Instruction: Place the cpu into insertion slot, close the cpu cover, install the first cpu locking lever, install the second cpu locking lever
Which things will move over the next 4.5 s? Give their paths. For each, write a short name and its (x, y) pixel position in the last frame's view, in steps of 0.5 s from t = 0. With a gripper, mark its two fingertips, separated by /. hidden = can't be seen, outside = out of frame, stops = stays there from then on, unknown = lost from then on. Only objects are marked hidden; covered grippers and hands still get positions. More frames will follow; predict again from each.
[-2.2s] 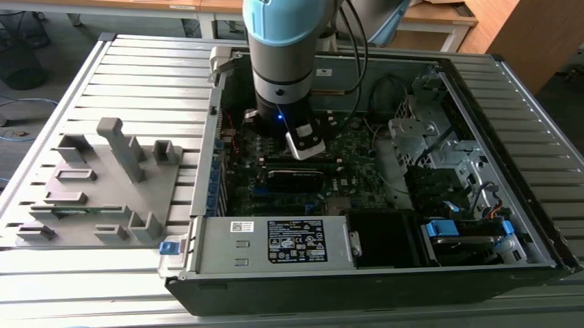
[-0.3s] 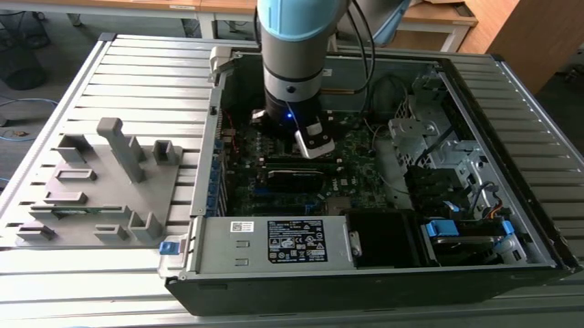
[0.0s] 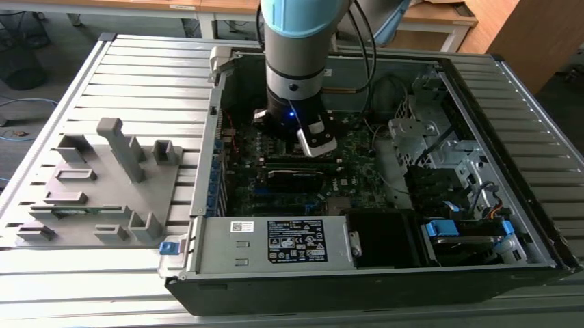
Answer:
gripper: (294, 149)/(294, 149) (296, 147)/(295, 147) (299, 145)/(299, 145) (301, 142)/(301, 142) (302, 139)/(302, 139) (305, 138)/(304, 138) (307, 138)/(307, 138) stops

